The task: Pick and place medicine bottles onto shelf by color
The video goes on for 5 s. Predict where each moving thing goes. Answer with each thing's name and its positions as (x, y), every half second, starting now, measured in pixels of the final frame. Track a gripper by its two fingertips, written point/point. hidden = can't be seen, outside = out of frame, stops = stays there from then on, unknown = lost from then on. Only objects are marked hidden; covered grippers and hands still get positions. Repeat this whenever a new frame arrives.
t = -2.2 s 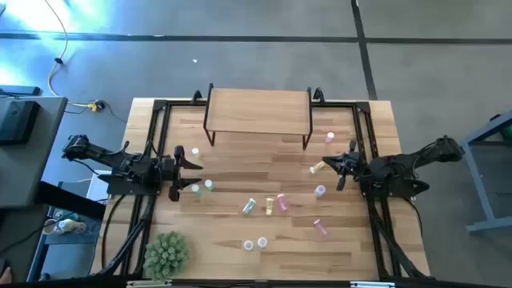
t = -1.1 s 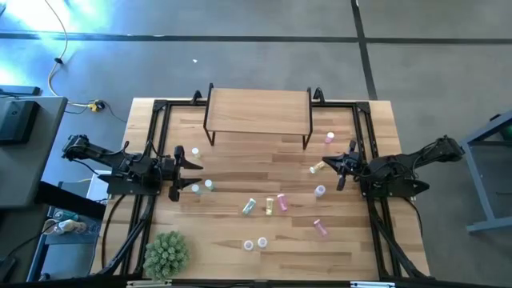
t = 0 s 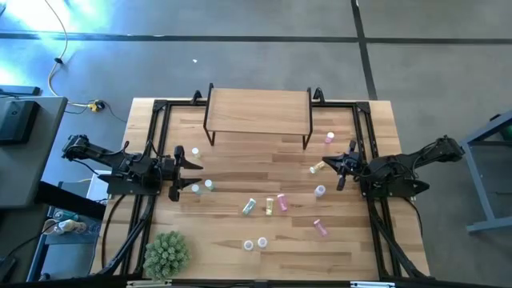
robot's left gripper: (203, 170)/(202, 180) (203, 169)/(202, 179) (203, 168)/(203, 178) (202, 160)/(204, 173) (201, 156)/(204, 170) (199, 151)/(201, 165) (202, 149)/(206, 162) (209, 164)/(215, 175) (207, 172)/(214, 182) (206, 177)/(213, 187) (207, 178)/(213, 188)

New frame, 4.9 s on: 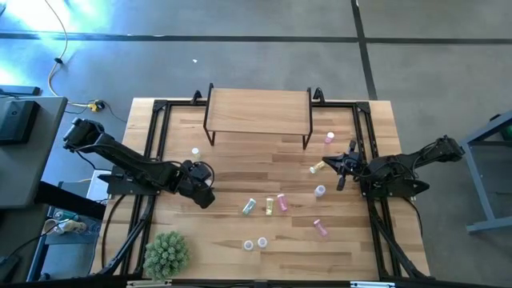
green medicine bottle with white cap: hidden hidden hidden hidden (222, 118) hidden hidden hidden hidden hidden (222, 96)
robot's left gripper: (207, 178)/(213, 188) (208, 180)/(212, 187) (208, 181)/(211, 186) (216, 175)/(218, 180) (226, 138)/(229, 144) (210, 85)/(215, 88) (219, 86)/(224, 90) (220, 93)/(224, 96) (220, 94)/(225, 96) (218, 92)/(225, 96) (222, 79)/(230, 85)

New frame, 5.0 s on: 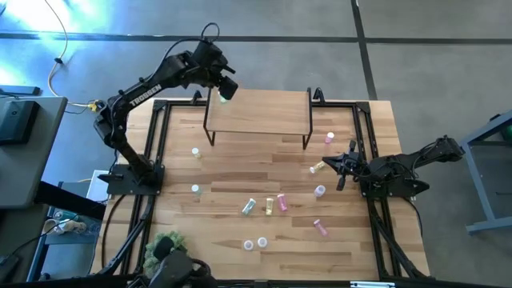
robot's left gripper: (222, 79)/(230, 85) (236, 98)/(241, 106) (250, 138)/(252, 148) (253, 171)/(253, 181) (249, 186)/(248, 196) stops
robot's right gripper: (322, 159)/(322, 159) (322, 159)/(322, 159) (322, 159)/(322, 159) (322, 159)/(322, 159) (322, 160)/(322, 160) (324, 167)/(324, 162) (323, 182)/(321, 172) (323, 190)/(324, 180) (322, 193)/(324, 183) (318, 194)/(321, 184) (318, 193)/(320, 187)

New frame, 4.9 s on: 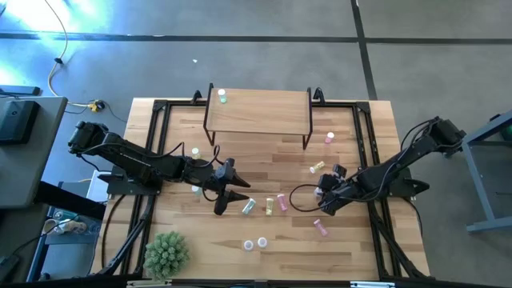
pale purple medicine bottle: (319, 191) (311, 185) (290, 168) (285, 147) (290, 122) (296, 98) (295, 99) stops
robot's left gripper: (250, 187)/(249, 198) (250, 187)/(249, 197) (252, 175)/(252, 185) (251, 175)/(251, 185) (250, 175)/(251, 184) (250, 176)/(250, 186) (249, 176)/(250, 186) (249, 178)/(249, 188) (249, 178)/(249, 188) (245, 180)/(246, 190) (242, 186)/(243, 196)
robot's right gripper: (318, 193)/(320, 186) (310, 197)/(312, 191) (287, 181)/(288, 175) (291, 126)/(295, 121) (306, 93)/(312, 89) (295, 99)/(299, 95) (291, 104)/(295, 100) (290, 105)/(295, 99) (292, 101)/(299, 95) (305, 112)/(310, 104) (310, 149)/(314, 141)

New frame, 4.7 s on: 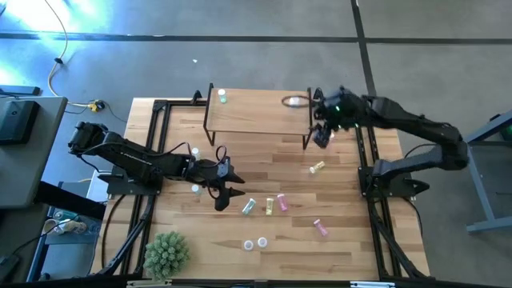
yellow medicine bottle with white cap: (196, 153) (196, 153) (196, 153) (196, 153) (196, 153) hidden hidden hidden hidden hidden (237, 133)
robot's left gripper: (245, 183)/(245, 193) (238, 190)/(239, 200) (219, 191)/(221, 201) (195, 159)/(202, 165) (191, 149)/(200, 152) (190, 149)/(200, 151) (191, 149)/(200, 152) (192, 150)/(199, 152) (196, 154)/(201, 156) (224, 159)/(227, 163) (239, 121)/(242, 126)
robot's right gripper: (310, 128)/(314, 120) (308, 159)/(311, 151) (304, 162)/(307, 154) stops

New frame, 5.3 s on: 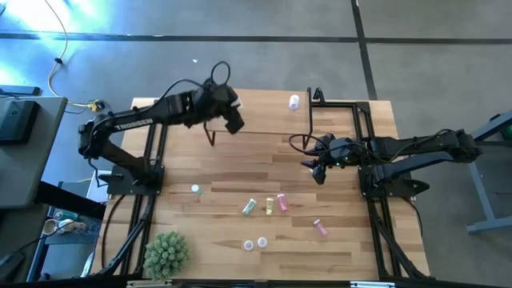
yellow medicine bottle with white cap: (236, 105) hidden hidden hidden hidden hidden hidden hidden (246, 99) stops
robot's left gripper: (235, 99)/(239, 104) (241, 91)/(244, 96) (242, 93)/(245, 98) (243, 96)/(246, 101) (242, 95)/(245, 100) (242, 95)/(246, 99) (243, 93)/(249, 100) (242, 88)/(247, 95) (249, 100)/(254, 108) (266, 137)/(268, 147) (277, 173)/(276, 182)
robot's right gripper: (301, 162)/(305, 154) (301, 162)/(305, 154) (301, 162)/(305, 154) (301, 162)/(305, 154) (301, 162)/(305, 154) (301, 162)/(305, 154) (301, 162)/(305, 154) (301, 162)/(305, 154) (305, 165)/(309, 158) (312, 162)/(318, 155) (316, 152)/(323, 146)

